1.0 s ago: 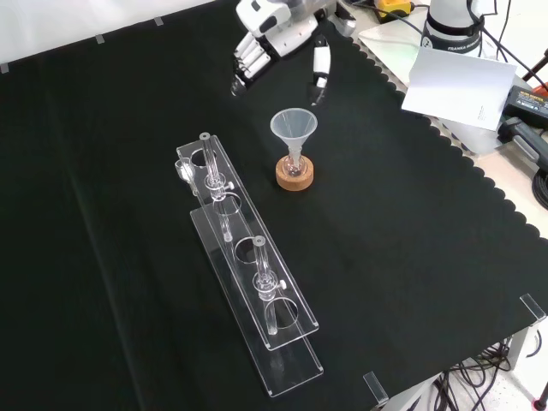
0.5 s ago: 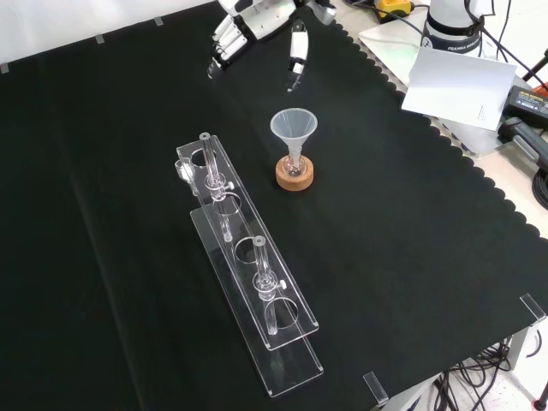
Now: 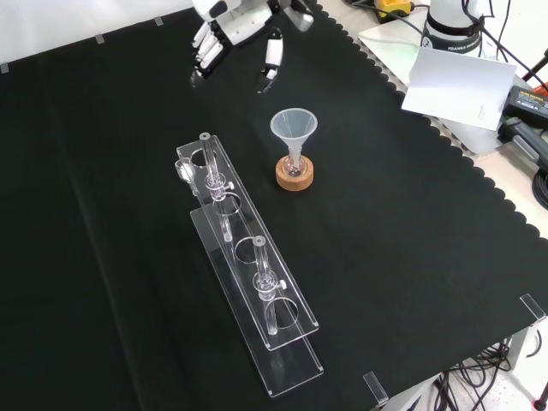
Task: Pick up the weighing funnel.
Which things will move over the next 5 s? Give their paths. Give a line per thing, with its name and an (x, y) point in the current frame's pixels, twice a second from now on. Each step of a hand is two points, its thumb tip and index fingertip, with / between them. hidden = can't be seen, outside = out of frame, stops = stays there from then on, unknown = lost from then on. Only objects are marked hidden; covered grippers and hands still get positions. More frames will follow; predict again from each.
white five-fingered robot hand: (260, 91)/(194, 84) (241, 110)/(178, 103) (226, 132)/(165, 131) (219, 146)/(160, 149) (217, 153)/(163, 157) (215, 159)/(166, 162) (212, 164)/(164, 166) (209, 166)/(161, 170) (208, 168)/(160, 174) stops

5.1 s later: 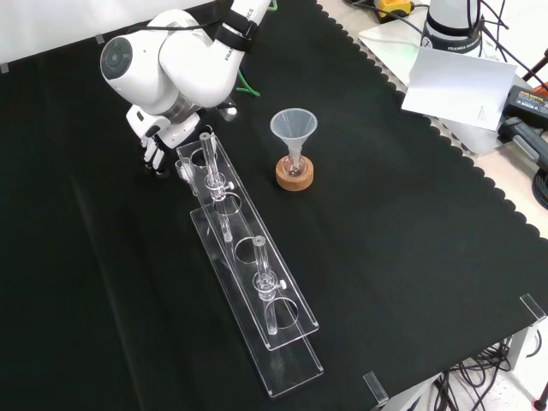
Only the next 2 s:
small clear glass weighing funnel: (186, 174) (187, 173) (189, 169) (189, 155) (189, 140)
white five-fingered robot hand: (204, 170)/(163, 175) (201, 168)/(169, 173) (200, 164)/(175, 168) (202, 149)/(174, 152) (205, 135)/(174, 137)

